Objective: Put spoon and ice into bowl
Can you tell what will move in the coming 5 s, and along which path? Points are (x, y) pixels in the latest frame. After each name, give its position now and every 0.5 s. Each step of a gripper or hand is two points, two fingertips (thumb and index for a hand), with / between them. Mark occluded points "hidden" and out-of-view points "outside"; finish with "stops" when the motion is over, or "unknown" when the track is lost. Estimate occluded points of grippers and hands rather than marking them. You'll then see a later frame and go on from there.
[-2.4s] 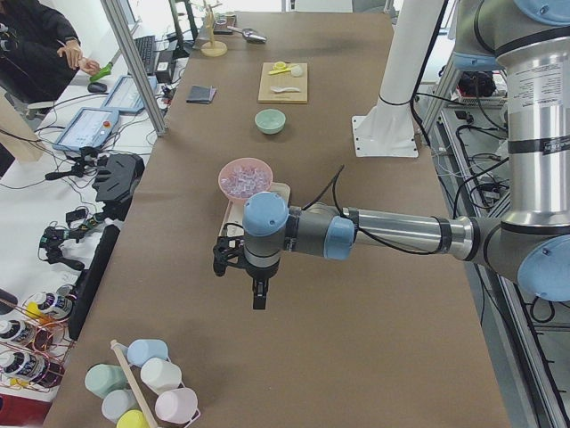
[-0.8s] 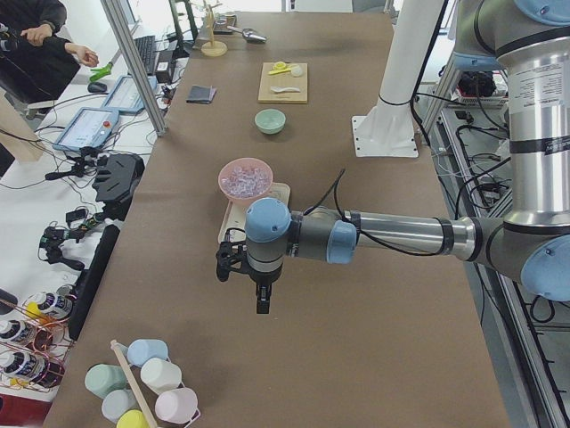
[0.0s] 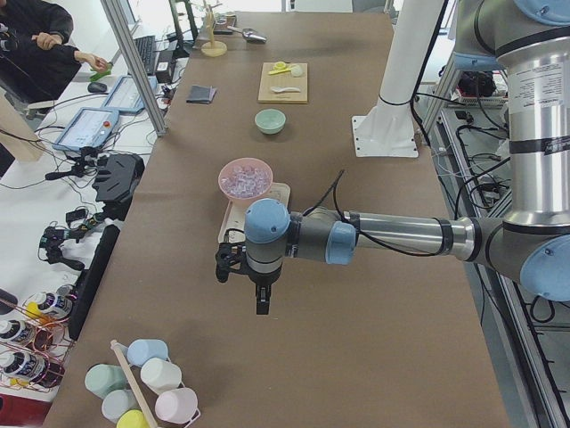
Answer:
hand on the left: (42, 37)/(53, 41) (62, 49)/(72, 53) (83, 61)/(91, 65) (103, 73)/(110, 77) stops
hand on the right: (95, 65)/(106, 69) (78, 61)/(87, 66) (60, 57)/(68, 63) (43, 53)/(48, 61) (40, 54)/(46, 62) stops
robot's left gripper: (262, 307)/(264, 275) (262, 308)/(264, 276) (246, 284)/(251, 253) (215, 230)/(223, 202) (217, 193)/(219, 169) (232, 179)/(231, 158) (233, 179)/(233, 160) (232, 187)/(233, 168) (237, 190)/(237, 172) (238, 193)/(239, 180) (239, 194)/(239, 183)
robot's right gripper: (294, 7)/(293, 1) (294, 7)/(293, 1) (294, 7)/(293, 1) (294, 7)/(293, 0) (294, 7)/(293, 0) (285, 8)/(283, 1) (281, 13)/(277, 7) (277, 21)/(275, 16) (277, 26)/(274, 20) stops

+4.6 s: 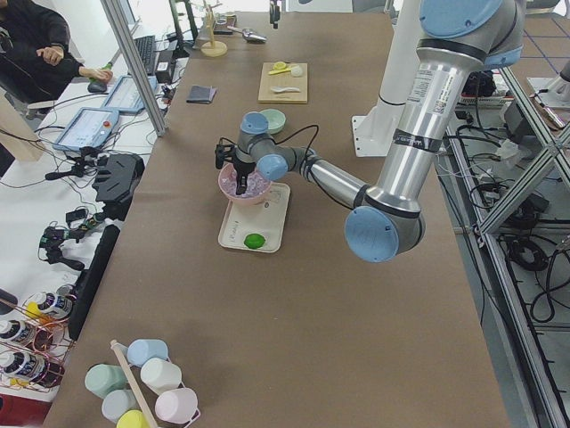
clear ice cube: hidden hidden hidden (243, 179) (243, 179) (243, 179) (243, 179) (243, 179) (243, 178) (243, 176) (239, 165)
robot's left gripper: (239, 193)/(239, 180) (239, 193)/(239, 184) (243, 184)/(243, 184) (241, 174)/(241, 174) (239, 178)/(239, 172) (244, 180)/(246, 162) (244, 179)/(245, 166) (242, 179)/(243, 169) (242, 179)/(243, 170) (242, 176)/(242, 171) (239, 171)/(240, 166)

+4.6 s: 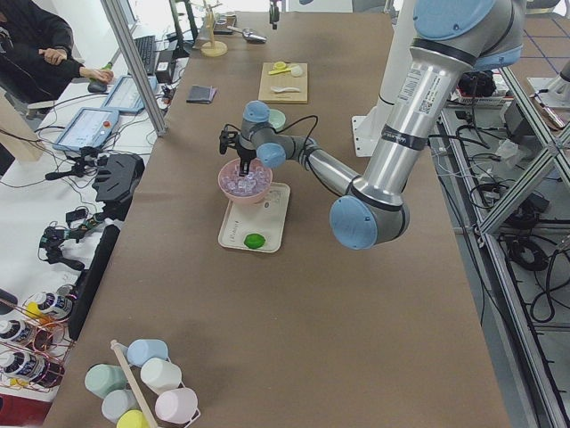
clear ice cube: (243, 176) (238, 162) (234, 148) (241, 132) (253, 120) (261, 115) (266, 112) (267, 113) (268, 117) (269, 122) (269, 124)
robot's left gripper: (242, 175)/(243, 171) (237, 170)/(238, 165) (231, 155)/(232, 150) (237, 129)/(236, 124) (249, 119)/(249, 114) (260, 114)/(259, 110) (262, 112)/(261, 107) (262, 112)/(262, 107) (263, 111)/(263, 107) (266, 116)/(264, 106) (269, 117)/(268, 100)
robot's right gripper: (275, 28)/(273, 23) (275, 28)/(272, 23) (275, 36)/(273, 30) (279, 59)/(280, 51) (287, 76)/(287, 68) (290, 85)/(289, 79) (289, 90)/(288, 83) (289, 90)/(288, 84) (288, 90)/(288, 86) (286, 88)/(286, 86) (282, 87)/(281, 85)

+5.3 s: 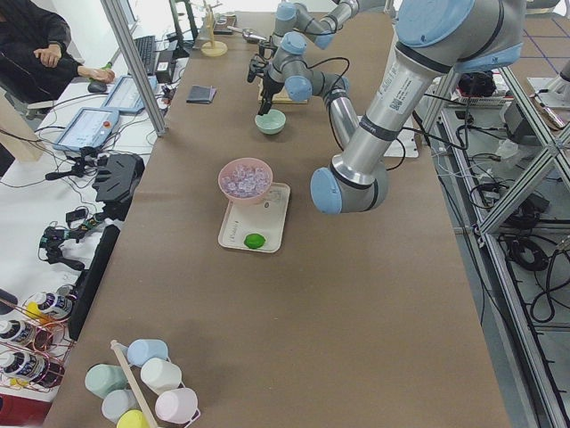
hand on the right: (36, 55)/(43, 64) (36, 55)/(43, 65) (36, 55)/(43, 65) (36, 55)/(44, 65) (36, 56)/(44, 65) (36, 56)/(44, 65) (37, 56)/(45, 65) (37, 56)/(45, 65) (42, 59)/(48, 66) (63, 63)/(69, 69) (92, 68)/(99, 71)
robot's left gripper: (262, 115)/(264, 97) (232, 138)/(240, 121) (213, 160)/(225, 143) (211, 171)/(223, 153) (210, 181)/(222, 163) (214, 204)/(223, 185) (216, 250)/(224, 225) (239, 278)/(243, 248) (244, 287)/(246, 256) (247, 291)/(248, 259) (250, 300)/(250, 268)
robot's right gripper: (278, 87)/(278, 86) (272, 94)/(272, 92) (276, 107)/(276, 105) (283, 113)/(282, 111) (272, 107)/(272, 98) (267, 74)/(263, 65) (265, 50)/(258, 40) (262, 30)/(259, 22) (271, 13)/(271, 7) (278, 7)/(278, 1) (281, 8)/(282, 1)

